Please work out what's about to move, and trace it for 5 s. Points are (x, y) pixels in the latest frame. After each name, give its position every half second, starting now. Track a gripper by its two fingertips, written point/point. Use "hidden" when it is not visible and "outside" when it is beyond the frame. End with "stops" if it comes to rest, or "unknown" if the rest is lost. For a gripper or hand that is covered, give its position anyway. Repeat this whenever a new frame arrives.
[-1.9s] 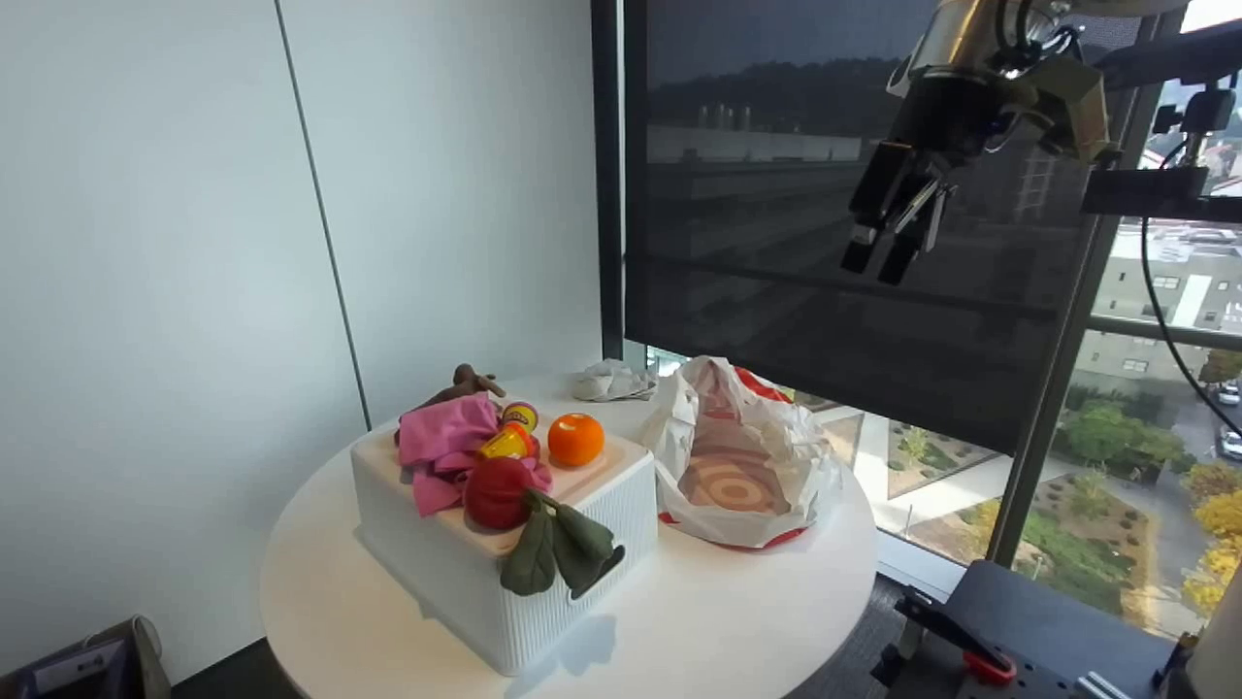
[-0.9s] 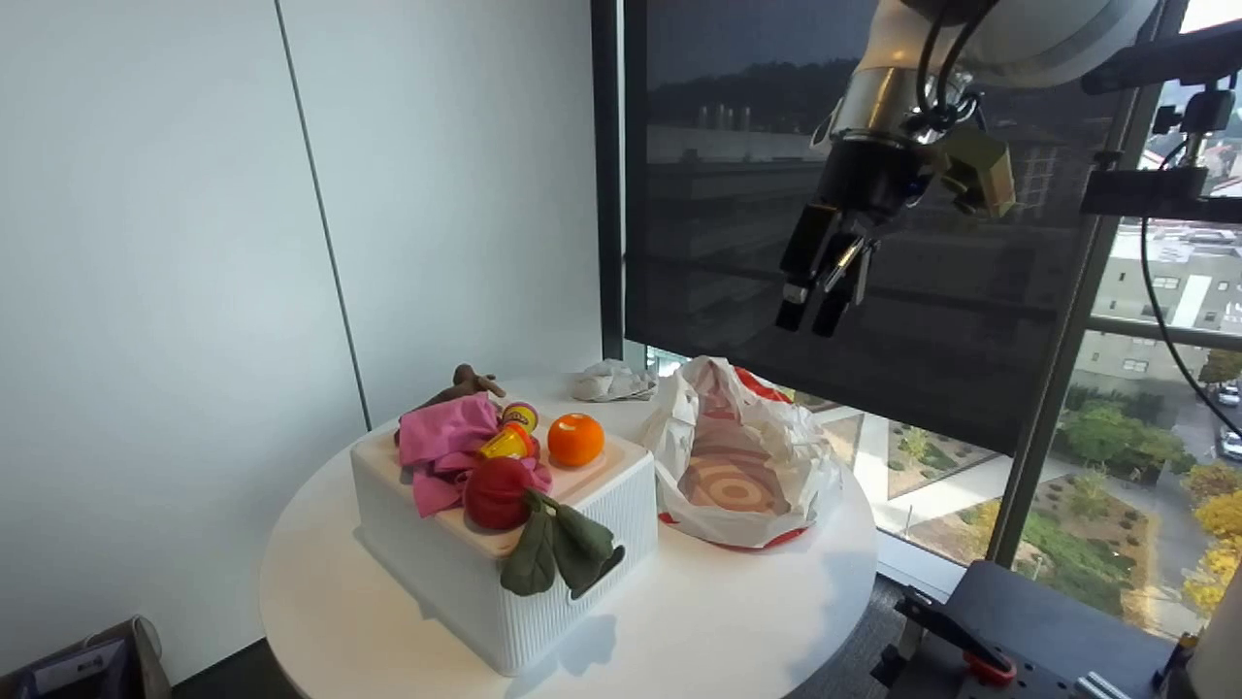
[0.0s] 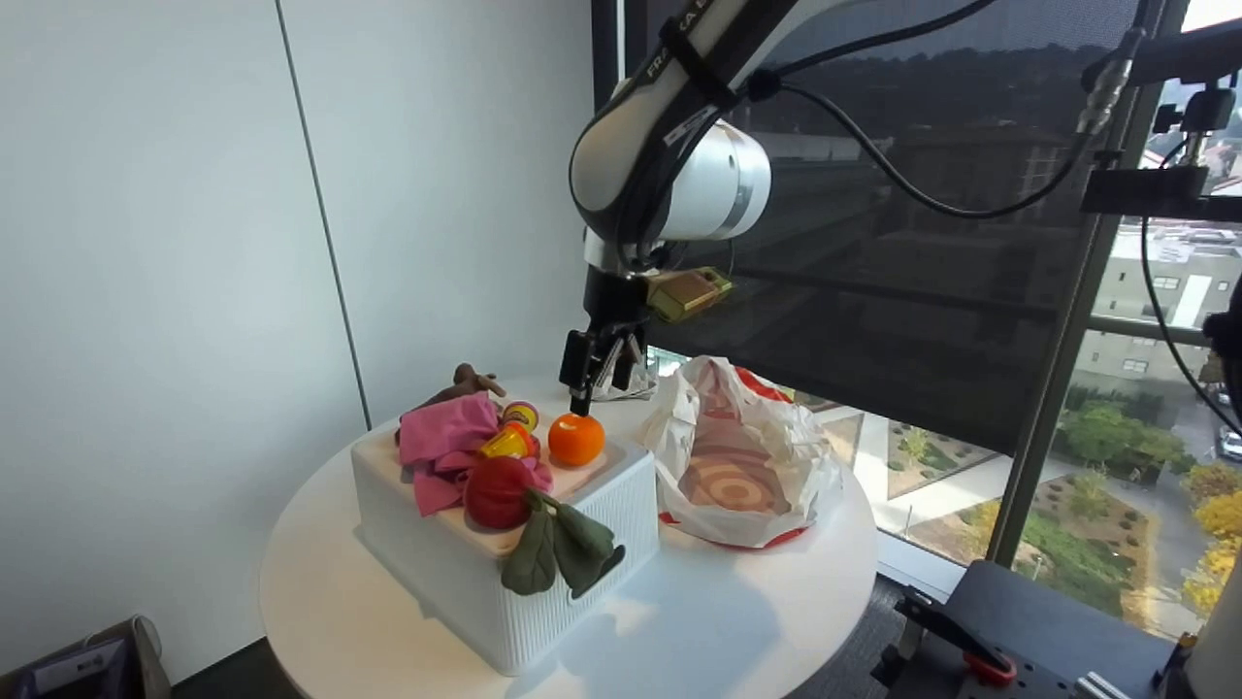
orange fruit: (574, 439) (574, 439) (574, 437) (578, 434) (638, 414) (702, 424) (734, 455) (727, 435) (743, 433) stops
gripper: (618, 387)/(581, 412) (611, 401)/(577, 425) (603, 423)/(569, 447) (602, 432)/(574, 451) (645, 404)/(617, 419) (746, 425)/(715, 438) (762, 458)/(733, 478) (745, 425)/(717, 450) (742, 438)/(705, 457) (700, 394)/(664, 403) (569, 400)/(530, 414)

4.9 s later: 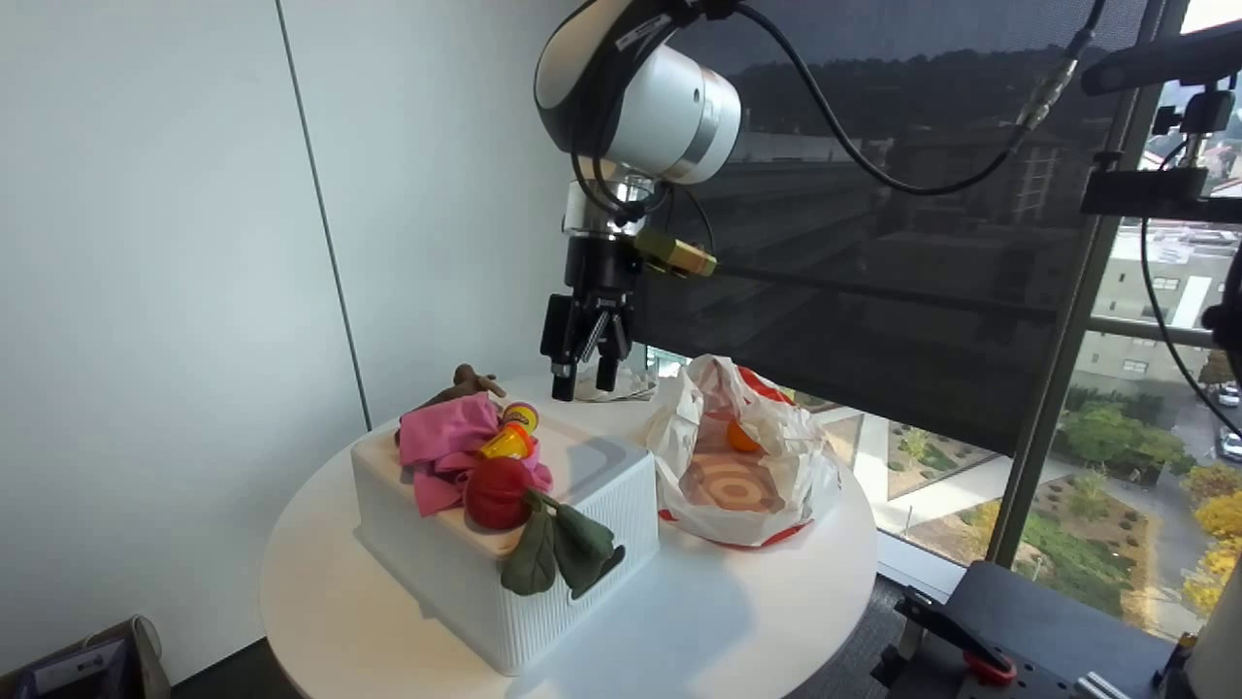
red plush radish with green leaves: (534, 524) (534, 524) (533, 513) (532, 501) (559, 497) (658, 420) (765, 381) (754, 400) (743, 419) (731, 442) (722, 463)
gripper: (607, 388)/(568, 398) (505, 451)/(471, 489) (480, 470)/(468, 530) (496, 465)/(495, 511) (517, 497)/(517, 512) (631, 396)/(629, 404) (749, 376)/(746, 383) (744, 418)/(740, 425) (719, 425)/(714, 431) (730, 424)/(720, 436) (713, 400)/(687, 428)

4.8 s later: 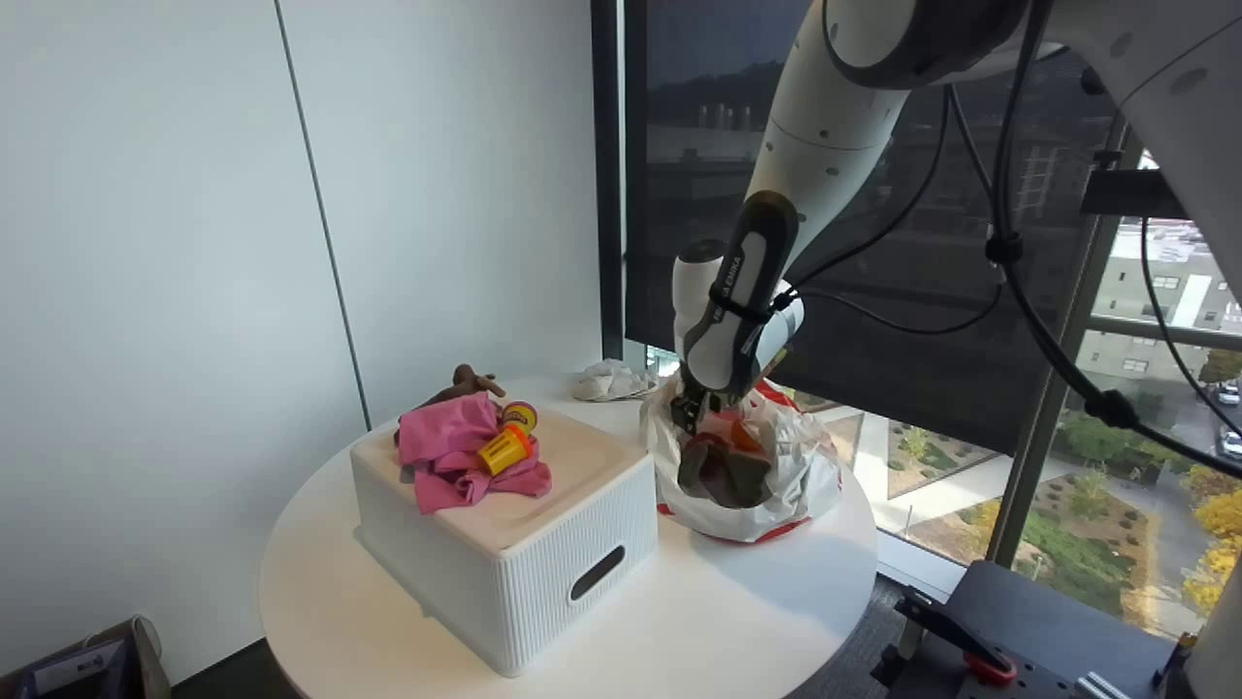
yellow tub with orange lid: (506, 449) (506, 449) (506, 449) (506, 449) (506, 449) (506, 449) (506, 449) (505, 450) (505, 450) (540, 424) (635, 371)
gripper: (713, 412)/(692, 434) (718, 386)/(693, 421) (612, 379)/(580, 411) (516, 412)/(476, 454) (526, 384)/(496, 432) (506, 423)/(472, 477) (509, 417)/(479, 473) (519, 427)/(496, 479) (517, 434)/(503, 470) (550, 421)/(534, 454) (644, 371)/(623, 396)

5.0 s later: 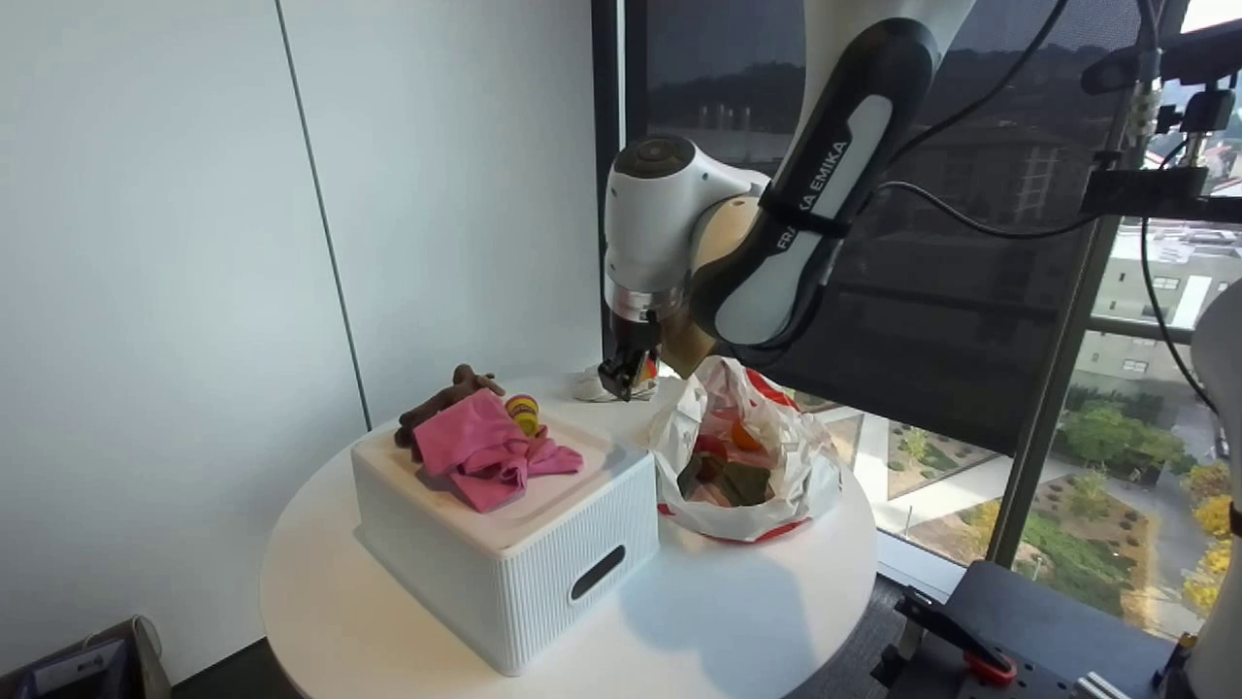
yellow tub with orange lid: (635, 371) (667, 389) (700, 407) (725, 421) (725, 413) (735, 412) (737, 438) (724, 479) stops
gripper: (644, 371)/(623, 396) (739, 393)/(717, 415) (760, 425)/(739, 446) (754, 412)/(727, 444) (737, 404)/(707, 439) (751, 411)/(718, 445) (751, 427)/(723, 452) (749, 430)/(725, 451) (709, 410)/(672, 442) (609, 379)/(561, 401) (539, 400)/(483, 417)

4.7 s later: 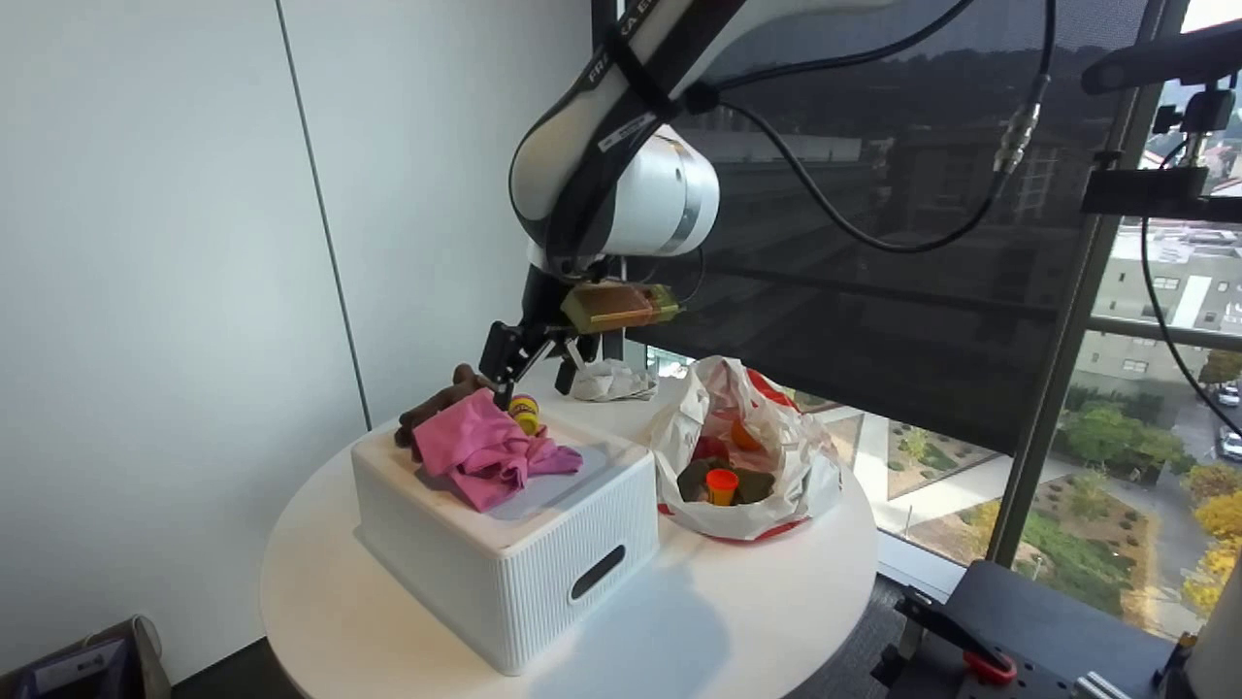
pink cloth: (487, 450) (487, 450) (492, 448) (498, 444) (504, 446) (509, 451) (520, 456) (578, 398) (649, 341) (717, 341) (752, 387)
gripper: (560, 389)/(504, 405) (542, 410)/(492, 432) (547, 408)/(498, 431) (536, 417)/(503, 432) (523, 422)/(519, 424) (531, 423)/(526, 425) (539, 408)/(535, 410) (574, 354)/(571, 356) (649, 275)/(646, 276) (714, 274)/(711, 276) (757, 332)/(754, 334)

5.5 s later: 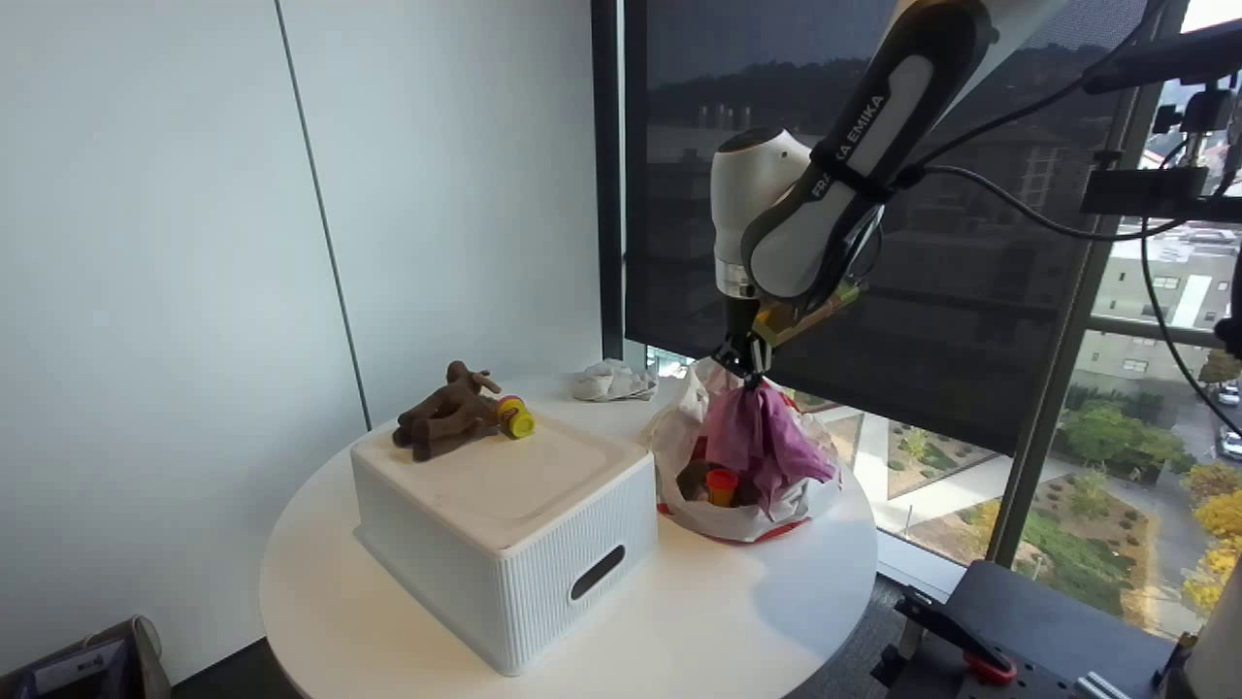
pink cloth: (763, 437) (743, 436) (737, 454) stops
small tub with yellow lid: (514, 417) (514, 417) (514, 417) (514, 417) (514, 417) (514, 417) (514, 417) (514, 417) (520, 413) (530, 406) (538, 400)
gripper: (754, 386)/(751, 388) (734, 374)/(731, 376) (739, 407)/(737, 409) (734, 437)/(731, 439) (748, 408)/(726, 427) (692, 356)/(651, 387) (578, 379)/(528, 401) (535, 396)/(485, 414) (538, 409)/(493, 429) (527, 411)/(498, 426) (552, 392)/(533, 402)

